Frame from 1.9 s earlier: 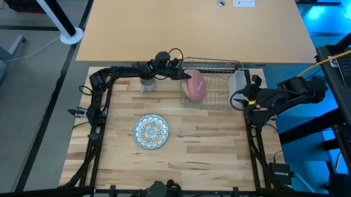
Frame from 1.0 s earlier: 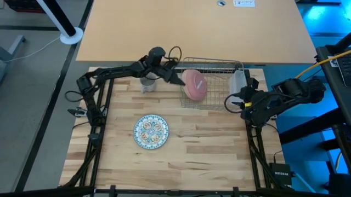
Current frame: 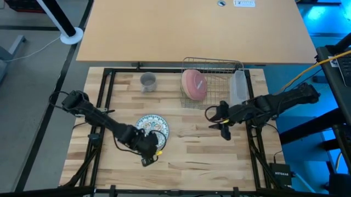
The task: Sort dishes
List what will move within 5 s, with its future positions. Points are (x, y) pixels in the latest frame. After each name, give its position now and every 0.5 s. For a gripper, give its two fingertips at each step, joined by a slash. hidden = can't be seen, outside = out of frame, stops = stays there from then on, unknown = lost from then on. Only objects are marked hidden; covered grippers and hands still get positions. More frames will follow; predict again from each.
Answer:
blue patterned plate: (151, 132) (151, 132) (151, 132) (151, 132) (151, 130) (152, 130) (153, 126) (154, 125) (157, 130) (160, 134) (162, 136)
robot's left gripper: (151, 148)/(152, 151) (142, 153)/(143, 158) (146, 147)/(146, 153) (147, 146)/(146, 151) (149, 143)/(149, 146) (150, 143)/(149, 146) (151, 140)/(151, 142) (151, 139)/(151, 139) (156, 145)/(156, 145) (158, 149)/(158, 149) (160, 152)/(160, 152)
robot's right gripper: (209, 127)/(209, 121) (200, 135)/(201, 129) (198, 136)/(198, 131) (197, 136)/(197, 131) (195, 135)/(196, 129) (195, 135)/(196, 129) (195, 135)/(196, 129) (195, 135)/(196, 129) (191, 137)/(191, 131) (179, 145)/(179, 139) (177, 147)/(176, 141)

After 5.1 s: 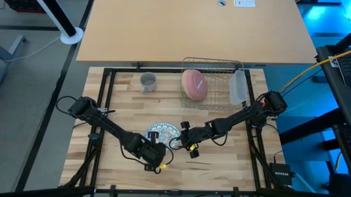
blue patterned plate: (163, 137) (165, 136) (166, 136) (166, 137) (167, 137) (168, 138) (168, 138) (167, 138) (167, 139) (167, 140) (169, 144)
robot's left gripper: (160, 151)/(160, 151) (164, 150)/(164, 150) (165, 151)/(165, 151) (164, 150)/(164, 151) (165, 149)/(165, 152) (166, 146)/(166, 151) (166, 146)/(166, 148) (166, 147)/(166, 148) (166, 146)/(166, 147) (163, 148)/(163, 149) (161, 150)/(161, 151)
robot's right gripper: (177, 147)/(176, 141) (178, 148)/(176, 142) (177, 146)/(176, 141) (176, 146)/(176, 145) (175, 149)/(175, 148) (173, 152)/(173, 151) (173, 152)/(173, 151) (174, 154)/(173, 149) (174, 152)/(172, 146) (181, 142)/(180, 135) (185, 131)/(185, 124)

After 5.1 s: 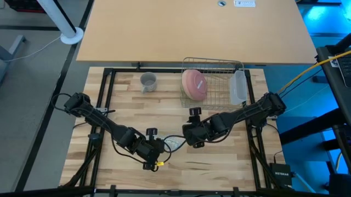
blue patterned plate: (169, 144) (174, 155) (201, 121) (204, 84) (202, 76) (201, 76) (200, 78) (200, 81) (201, 84) stops
robot's left gripper: (160, 151)/(160, 151) (170, 156)/(170, 156) (197, 120)/(197, 120) (200, 73)/(201, 73) (200, 71)/(200, 70) (199, 70)/(199, 70) (198, 70)/(198, 70) (197, 73)/(198, 73) (196, 71)/(198, 71) (196, 69)/(197, 69) (166, 84)/(168, 86)
robot's right gripper: (187, 129)/(187, 123) (199, 113)/(200, 106) (225, 83)/(229, 76) (232, 79)/(236, 72) (229, 83)/(233, 76) (228, 86)/(232, 79) (229, 88)/(232, 81) (229, 88)/(232, 81) (229, 88)/(232, 82) (231, 92)/(234, 85) (237, 95)/(239, 90)

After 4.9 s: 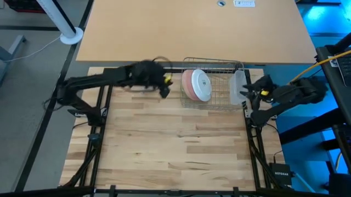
robot's left gripper: (172, 79)/(173, 81) (152, 111)/(153, 113) (151, 113)/(152, 115) (146, 102)/(147, 105) (136, 104)/(136, 106) (133, 105)/(134, 107) (134, 102)/(134, 104) (132, 99)/(133, 101) stops
robot's right gripper: (240, 92)/(242, 86) (224, 107)/(226, 102) (217, 115)/(218, 110) (217, 115)/(218, 110) (220, 113)/(221, 108) (227, 109)/(227, 104) (226, 109)/(227, 104) (226, 110)/(227, 105) (226, 106)/(228, 101) stops

